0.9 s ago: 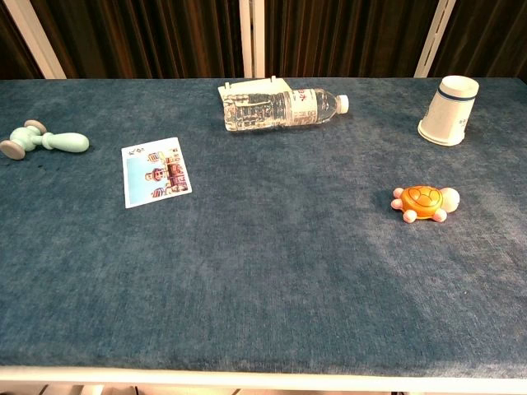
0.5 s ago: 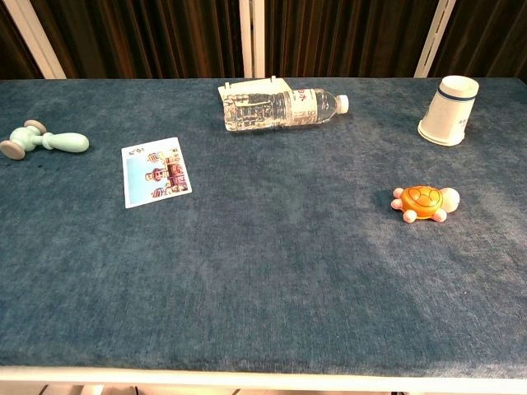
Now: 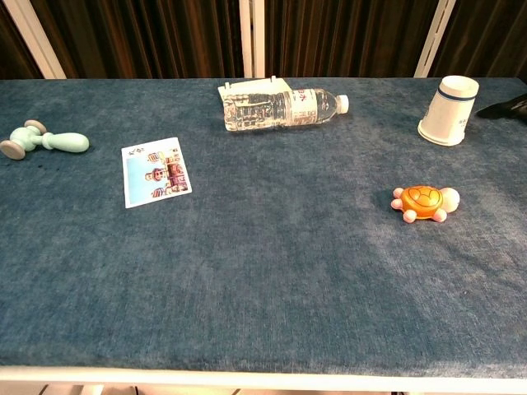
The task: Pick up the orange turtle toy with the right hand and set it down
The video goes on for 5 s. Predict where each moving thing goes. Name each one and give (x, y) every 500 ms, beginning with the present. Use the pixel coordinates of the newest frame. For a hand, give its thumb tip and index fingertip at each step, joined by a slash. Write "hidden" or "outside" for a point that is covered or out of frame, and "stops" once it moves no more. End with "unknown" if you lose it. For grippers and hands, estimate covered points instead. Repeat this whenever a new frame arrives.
orange turtle toy: (425, 203) (425, 203) (428, 205) (431, 202) (428, 203) (432, 201) (432, 202) (433, 202) (438, 201) (441, 206) (441, 207)
right robot hand: (525, 185)/(477, 114) (454, 211)/(403, 150) (430, 216)/(401, 193) (425, 207)/(408, 192) (442, 215)/(392, 154) (437, 207)/(413, 177) (442, 206)/(412, 168) (446, 206)/(415, 164) (444, 205)/(433, 186) (474, 213)/(431, 140) outside

